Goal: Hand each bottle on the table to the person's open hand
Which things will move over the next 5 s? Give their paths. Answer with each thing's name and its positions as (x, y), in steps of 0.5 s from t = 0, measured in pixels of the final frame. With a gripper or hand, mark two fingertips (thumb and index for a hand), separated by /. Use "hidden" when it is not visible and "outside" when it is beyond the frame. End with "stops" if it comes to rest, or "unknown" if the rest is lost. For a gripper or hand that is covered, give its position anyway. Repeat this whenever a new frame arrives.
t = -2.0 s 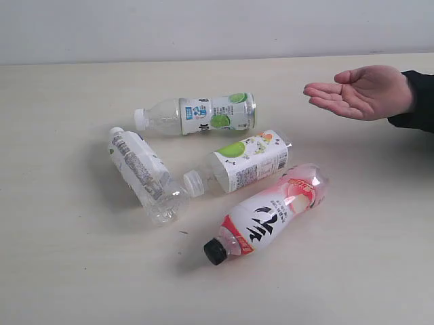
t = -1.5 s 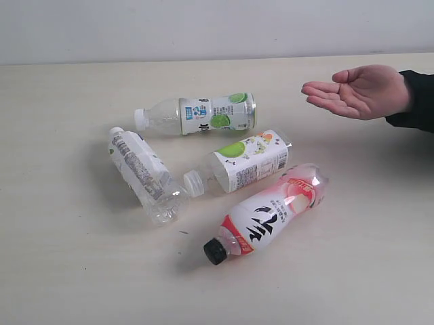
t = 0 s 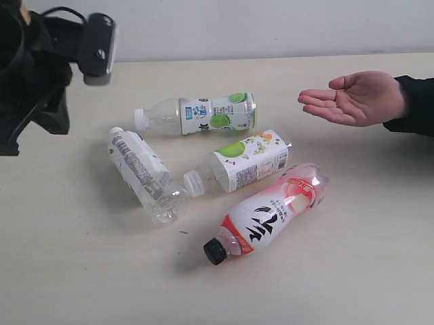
clear bottle with white text label: (146, 175) (146, 175) (146, 175) (146, 175) (146, 175) (140, 177) (133, 138) (370, 60) (385, 75) (352, 93) (355, 98)
person's hand: (330, 84)/(300, 93) (328, 87)/(300, 96) (329, 87)/(301, 97) (328, 87)/(299, 95) (328, 88)/(300, 97) (326, 90)/(298, 99) (326, 90)/(298, 98) (327, 91)/(299, 100) (329, 91)/(301, 99) (330, 91)/(302, 101) (330, 92)/(301, 103)
robot's left gripper: (60, 124)/(60, 124) (142, 136)/(112, 165) (168, 141)/(127, 174) (173, 156)/(133, 186) (175, 164)/(135, 194) (163, 172)/(132, 198) (132, 114)/(127, 159) (351, 43)/(424, 16) (375, 71)/(424, 36) (346, 94)/(383, 65) (351, 103)/(386, 73)

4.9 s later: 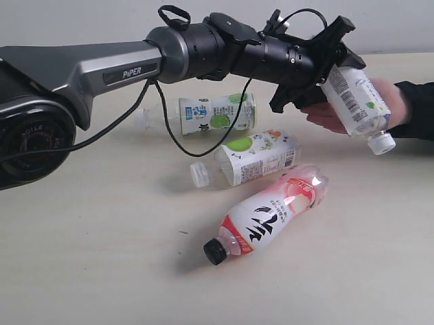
clear bottle with white text label: (355, 97) (356, 100) (357, 100) (360, 95) (388, 66) (414, 39) hidden hidden hidden hidden hidden
person's hand: (330, 92)/(301, 103) (330, 93)/(301, 105) (330, 92)/(299, 107) (340, 85)/(303, 100) (382, 60)/(350, 65) (422, 37)/(396, 32) outside outside (331, 64)/(309, 68) (323, 74)/(298, 79) (321, 78)/(294, 83)
robot's left gripper: (350, 101)/(385, 71) (353, 105)/(389, 76) (349, 107)/(393, 76) (344, 94)/(390, 65) (281, 88)/(324, 74) (214, 68)/(243, 91) (239, 111)/(251, 148) (234, 126)/(249, 171) (240, 134)/(256, 177) (240, 145)/(256, 187) (240, 153)/(250, 183)

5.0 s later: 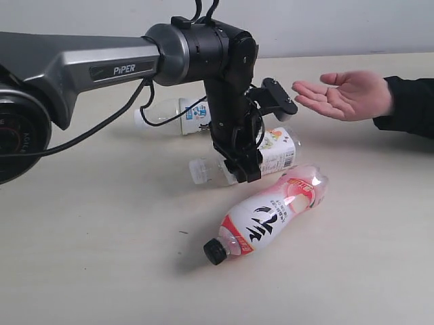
clear bottle with fruit label: (248, 157) (251, 135) (331, 68) (338, 66) (344, 68) (349, 82) (355, 95) (400, 71) hidden hidden hidden
person's hand: (321, 78)/(294, 83) (319, 80)/(292, 84) (320, 83)/(291, 90) (322, 85)/(292, 94) (324, 87)/(295, 98) (330, 89)/(302, 103) (336, 91)/(309, 108) (382, 64)/(357, 77) outside outside outside
robot's left gripper: (240, 153)/(250, 183) (239, 134)/(258, 161) (320, 79)/(369, 75) (363, 60)/(408, 30) (353, 96)/(389, 68) (362, 115)/(397, 91) (361, 126)/(411, 96) (336, 93)/(349, 87) (230, 79)/(230, 79) (146, 107)/(147, 108) (124, 128)/(125, 128)

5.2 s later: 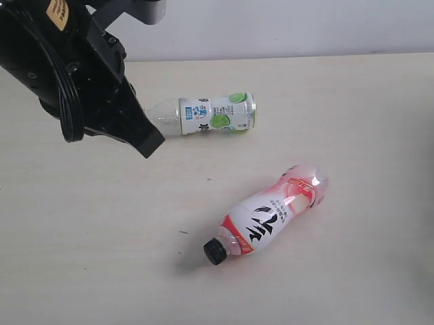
pink bottle with black cap: (270, 212) (270, 212) (270, 212) (270, 212) (270, 212) (270, 212) (270, 212) (269, 212) (265, 209) (264, 204) (288, 158)
person's hand: outside (409, 39)/(390, 39) (329, 76)/(301, 80) (328, 80)/(299, 85) (328, 79)/(299, 84) (328, 79)/(300, 84) (327, 79)/(300, 83) (326, 82)/(300, 86) (325, 83)/(300, 88) (325, 84)/(300, 89) (328, 85)/(300, 92)
robot's left gripper: (126, 126)/(126, 127) (128, 126)/(128, 127) (125, 154)/(125, 155) (166, 191)/(166, 191) (211, 192)/(215, 197) (271, 176)/(310, 239) (256, 181)/(291, 240) (249, 197)/(281, 254) (246, 209)/(267, 249) (244, 201)/(271, 240) (262, 162)/(300, 197)

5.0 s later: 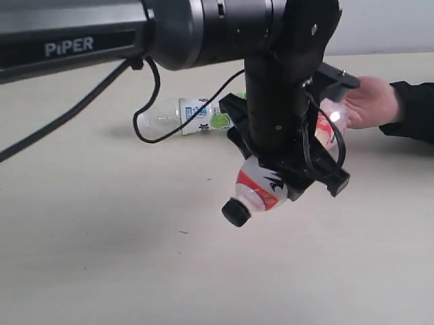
pink bottle with black cap: (288, 158) (355, 101) (404, 49) (380, 39) (369, 77) (364, 85) (363, 87) (364, 87) (369, 91) (386, 82) (427, 46)
person's hand: (328, 85)/(300, 92) (328, 86)/(301, 94) (329, 87)/(302, 96) (329, 88)/(302, 96) (330, 89)/(304, 100) (331, 91)/(305, 103) (331, 91)/(307, 104) (336, 88)/(310, 102) (353, 80)/(325, 92) (381, 65)/(353, 76) (424, 42)/(401, 51)
robot's left gripper: (262, 162)/(300, 197) (318, 115)/(375, 134) (402, 48)/outside (388, 68)/outside (379, 108)/(423, 80) (376, 117)/(420, 90) (374, 117)/(419, 92) (368, 118)/(426, 90) (330, 112)/(389, 90) (275, 85)/(282, 86) (163, 98)/(164, 98)

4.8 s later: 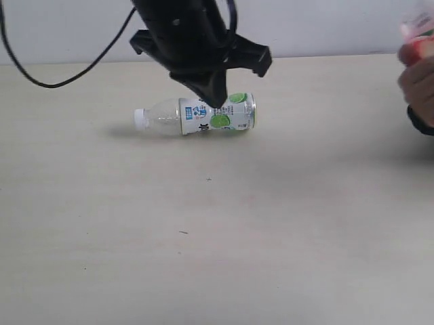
robot's left gripper: (220, 101)/(220, 101) (73, 107)/(74, 108) (54, 100)/(55, 100) (56, 99)/(56, 99) (66, 107)/(66, 107) (82, 96)/(82, 96) (98, 113)/(98, 113) (76, 152)/(77, 153) (66, 157)/(67, 157) (76, 101)/(77, 101) (100, 8)/(101, 8)

